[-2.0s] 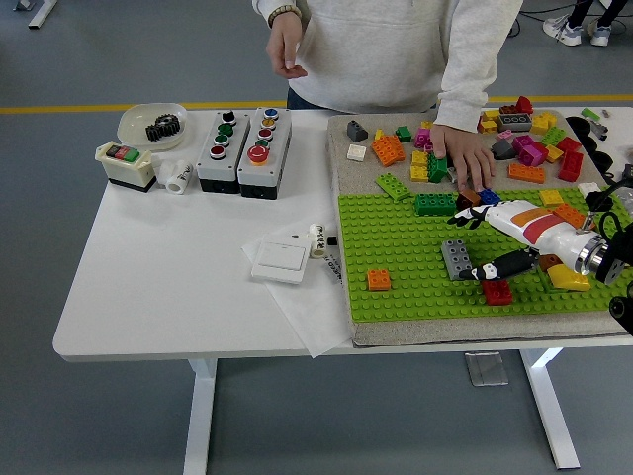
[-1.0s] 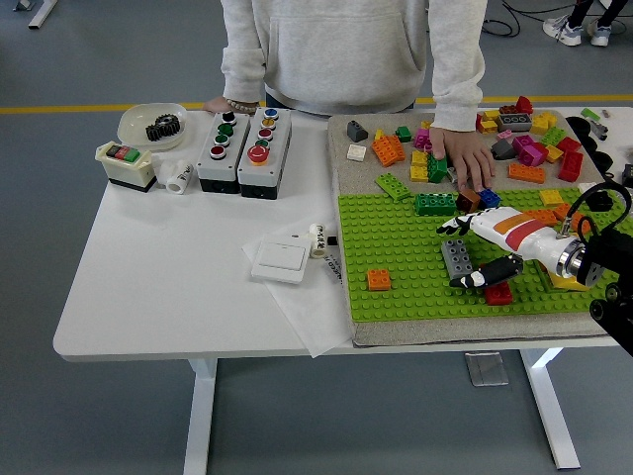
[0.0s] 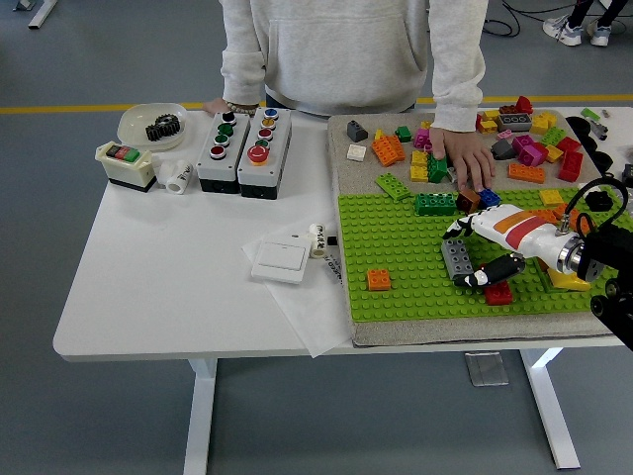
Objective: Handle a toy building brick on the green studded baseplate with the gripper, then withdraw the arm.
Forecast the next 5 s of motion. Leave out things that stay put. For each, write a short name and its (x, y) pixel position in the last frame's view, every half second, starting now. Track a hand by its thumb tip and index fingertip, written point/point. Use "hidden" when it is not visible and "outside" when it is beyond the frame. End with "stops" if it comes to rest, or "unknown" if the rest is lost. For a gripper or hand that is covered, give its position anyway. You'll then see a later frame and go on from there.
gray 2x4 toy brick: (456, 259) (457, 259) (459, 260) (460, 261) (465, 264) (471, 269) (470, 278) (472, 282) stops
white and black robot hand: (454, 282)/(443, 237) (453, 280)/(444, 239) (454, 281)/(446, 240) (455, 280)/(448, 240) (460, 283)/(453, 242) (466, 288)/(458, 246) (465, 297)/(457, 254) (467, 301)/(458, 258) (469, 303)/(459, 261) (471, 304)/(459, 258) (476, 304)/(457, 249)
human hand on the right: (440, 157)/(463, 191) (440, 157)/(463, 191) (439, 158)/(460, 188) (429, 162)/(453, 191) (422, 165)/(448, 193) (420, 167)/(447, 192) (421, 169)/(448, 192) (422, 170)/(449, 192) stops

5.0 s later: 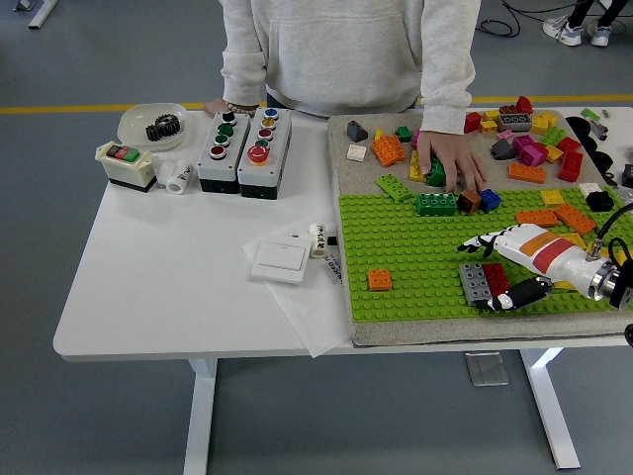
white and black robot hand: (476, 304)/(457, 249) (490, 303)/(470, 241) (486, 303)/(466, 238) (470, 306)/(453, 248) (465, 315)/(449, 261) (471, 321)/(455, 265) (477, 323)/(461, 268) (479, 328)/(464, 273) (480, 332)/(465, 278) stops
human hand on the left: (202, 109)/(217, 121) (202, 109)/(217, 121) (202, 109)/(217, 121) (202, 109)/(217, 121) (199, 109)/(214, 121) (172, 78)/(186, 98) (181, 47)/(194, 72) (207, 25)/(219, 49) (212, 13)/(222, 37) stops
human hand on the right: (425, 173)/(450, 193) (425, 173)/(450, 193) (425, 173)/(450, 193) (425, 173)/(450, 193) (424, 164)/(457, 191) (411, 109)/(449, 141) (415, 54)/(450, 89) (406, 41)/(434, 79) (387, 43)/(410, 81) (379, 42)/(402, 80) (377, 42)/(399, 79)

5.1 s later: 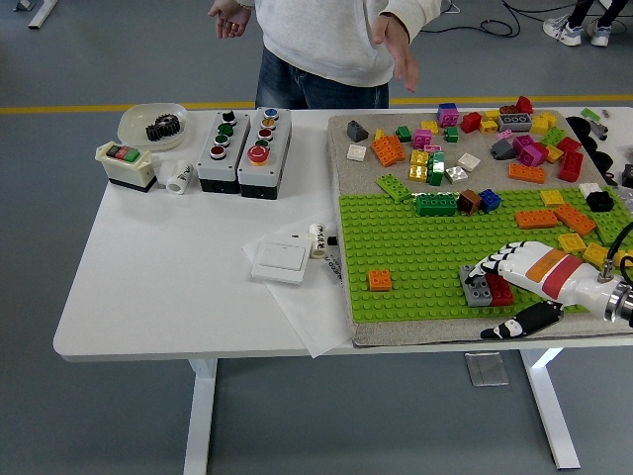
white and black robot hand: (481, 334)/(466, 281) (482, 313)/(469, 260) (482, 261)/(477, 223) (556, 192)/(518, 167) (614, 136)/(549, 131) (630, 105)/(561, 122) (631, 107)/(568, 119) (631, 108)/(569, 120) (631, 109)/(571, 119) (631, 108)/(578, 117) (631, 104)/(587, 112)
human hand on the left: (209, 14)/(220, 39) (208, 14)/(218, 39) (173, 0)/(181, 20) outside outside outside outside outside outside outside outside
human hand on the right: (377, 43)/(399, 79) (372, 45)/(396, 79) (341, 13)/(385, 19) outside outside outside outside outside outside outside outside

